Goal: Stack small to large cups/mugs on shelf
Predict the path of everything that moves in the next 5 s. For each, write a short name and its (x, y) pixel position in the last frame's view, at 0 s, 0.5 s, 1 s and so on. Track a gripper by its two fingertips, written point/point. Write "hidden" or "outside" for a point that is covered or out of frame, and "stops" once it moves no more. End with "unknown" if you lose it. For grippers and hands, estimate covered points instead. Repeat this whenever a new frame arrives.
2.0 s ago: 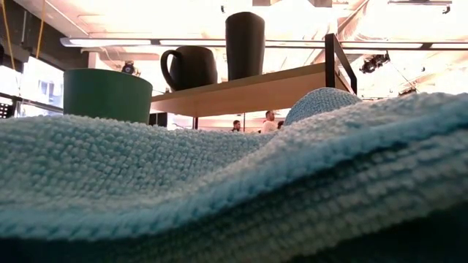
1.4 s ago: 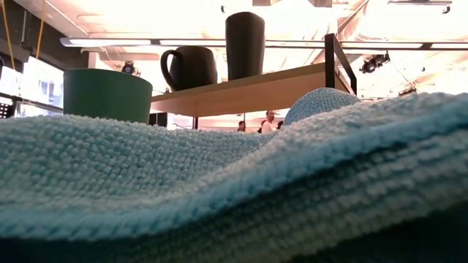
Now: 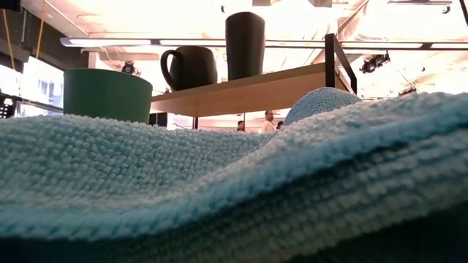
left gripper: outside outside (107, 0)/(88, 0) (99, 5)/(81, 0) (93, 11)/(76, 0) (99, 9)/(80, 0) (91, 12)/(72, 9) (105, 42)/(91, 31) (102, 42)/(87, 31) (97, 42)/(79, 30) (97, 41)/(79, 30)
right gripper: outside outside outside outside outside outside outside outside (143, 17)/(156, 36) (125, 11)/(137, 28) (123, 37)/(136, 53)

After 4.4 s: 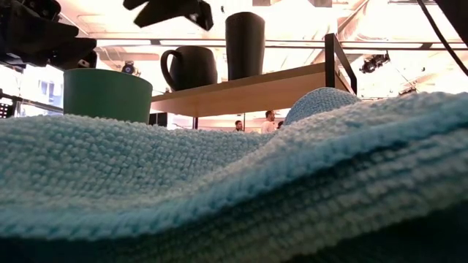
green cup: (107, 126) (106, 125) (105, 125) (104, 125) (109, 123) (113, 121) (120, 103) (124, 74) (141, 46) (167, 17) (210, 0)
right gripper: (125, 7)/(137, 25) (123, 34)/(136, 50) (121, 60)/(135, 75) (118, 86)/(135, 99) (129, 89)/(140, 99) (139, 91)/(146, 98) (144, 74)/(151, 81) (149, 50)/(155, 56) (164, 27)/(170, 31) (185, 4)/(192, 5) outside

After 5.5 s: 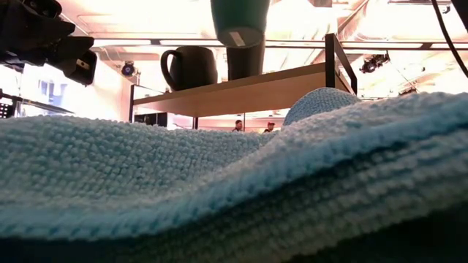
green cup: (241, 0) (260, 7) (262, 9) (267, 7) (276, 8) (297, 22) (294, 25) (299, 32) (302, 35) stops

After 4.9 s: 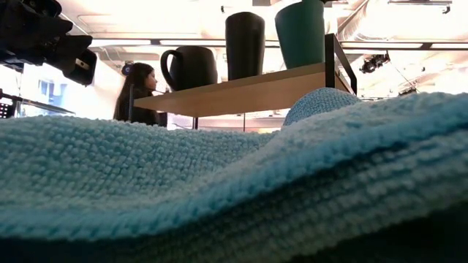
left gripper: (93, 38)/(73, 25) (93, 38)/(73, 25) (93, 38)/(73, 25) (93, 38)/(73, 25) (93, 38)/(73, 25) (93, 38)/(73, 25) (93, 38)/(73, 25) (93, 38)/(73, 25) (93, 38)/(73, 25) (93, 34)/(74, 20) (93, 20)/(72, 8)
right gripper: (303, 15)/(310, 18) (301, 15)/(308, 18) (303, 20)/(310, 23) (305, 21)/(312, 24) (306, 23)/(313, 26) (307, 24)/(315, 27) (307, 23)/(315, 26) (306, 23)/(316, 26) (304, 20)/(317, 24) (303, 16)/(317, 20) outside

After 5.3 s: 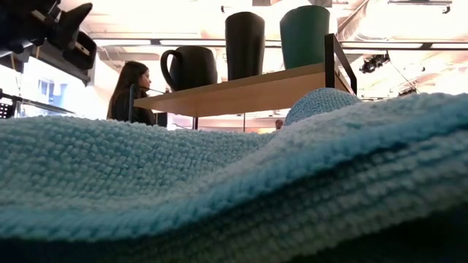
left gripper: (92, 4)/(69, 0) (82, 0)/(58, 0) (91, 0)/(69, 0) (101, 1)/(80, 0) (103, 8)/(84, 2) (103, 17)/(86, 4) (104, 19)/(87, 5) (105, 17)/(89, 3) (107, 18)/(93, 4) (108, 13)/(94, 0) (109, 12)/(94, 0)

